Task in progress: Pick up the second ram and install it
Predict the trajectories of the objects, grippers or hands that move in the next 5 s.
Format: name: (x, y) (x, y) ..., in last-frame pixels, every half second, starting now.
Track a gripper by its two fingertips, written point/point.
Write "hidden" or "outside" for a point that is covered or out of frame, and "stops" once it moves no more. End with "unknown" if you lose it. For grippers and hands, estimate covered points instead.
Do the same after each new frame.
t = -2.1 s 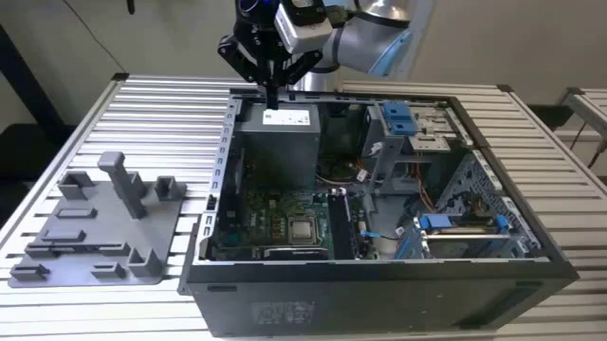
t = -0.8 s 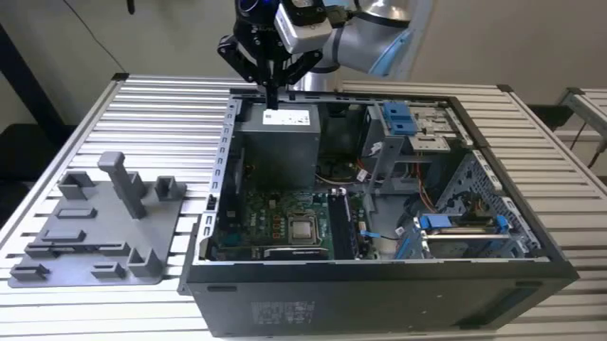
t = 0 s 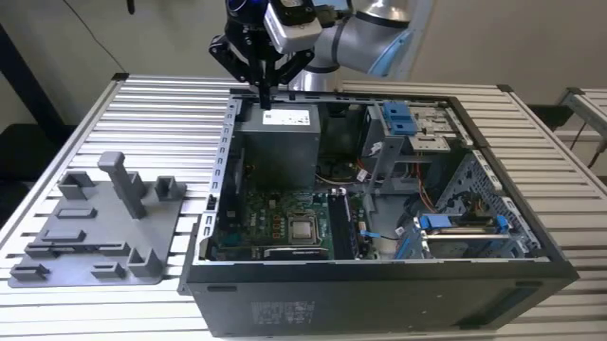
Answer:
gripper: (265, 106)/(265, 106) (264, 106)/(263, 106) (262, 106)/(262, 106) (261, 106)/(261, 106) (260, 106)/(259, 106) (258, 106)/(258, 106) (257, 107)/(257, 107) stops

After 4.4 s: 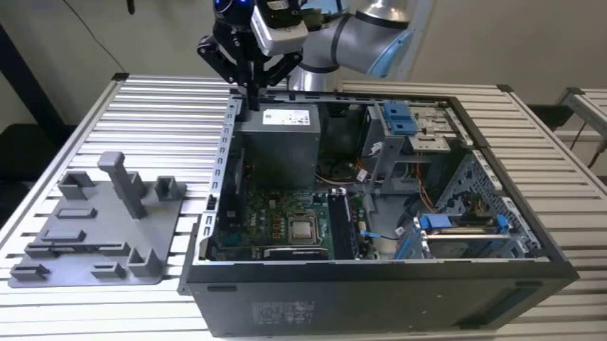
gripper: (254, 107)/(253, 107) (253, 107)/(252, 107) (252, 107)/(251, 107) (251, 107)/(250, 107) (248, 108)/(247, 108) (241, 108)/(240, 108) (230, 108)/(230, 108) (223, 108)/(223, 108) (218, 109)/(217, 109) (213, 109)/(212, 109) (209, 109)/(208, 109)

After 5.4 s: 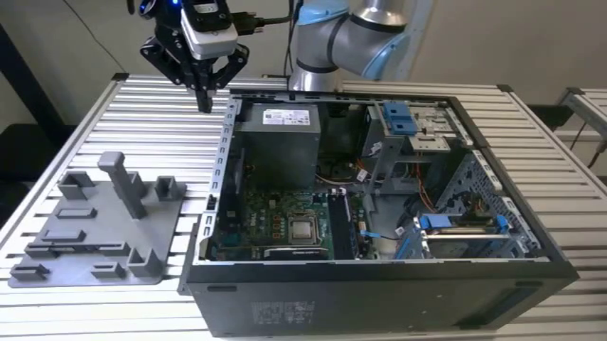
gripper: (206, 110)/(205, 110) (202, 110)/(202, 110) (199, 111)/(198, 111) (195, 111)/(194, 111) (190, 112)/(190, 111) (182, 112)/(181, 112) (175, 112)/(175, 112) (170, 113)/(170, 113) (165, 113)/(165, 113) (159, 114)/(159, 114) (152, 114)/(152, 114)

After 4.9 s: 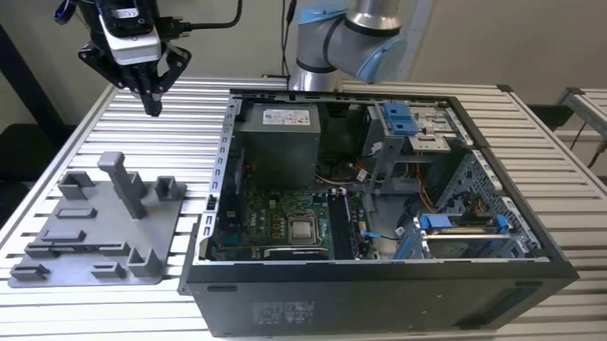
gripper: (154, 114)/(153, 114) (145, 114)/(145, 114) (134, 115)/(134, 115) (121, 116)/(121, 116) (108, 118)/(108, 118) (95, 119)/(94, 119) (84, 120)/(83, 120) (76, 120)/(75, 120) (71, 120)/(71, 120) (71, 120)/(71, 120) (68, 125)/(68, 125)

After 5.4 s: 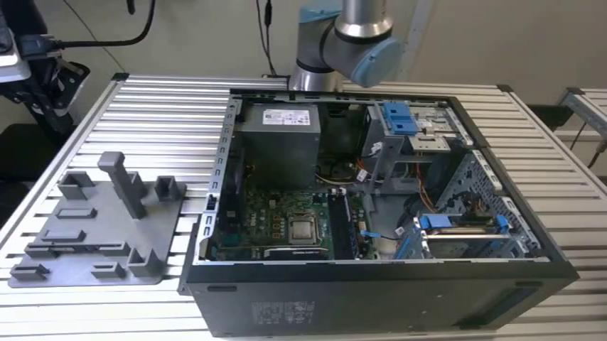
gripper: (64, 133)/(64, 133) (58, 143)/(57, 143) (52, 154)/(51, 154) (45, 165)/(45, 165) (40, 175)/(40, 175) stops

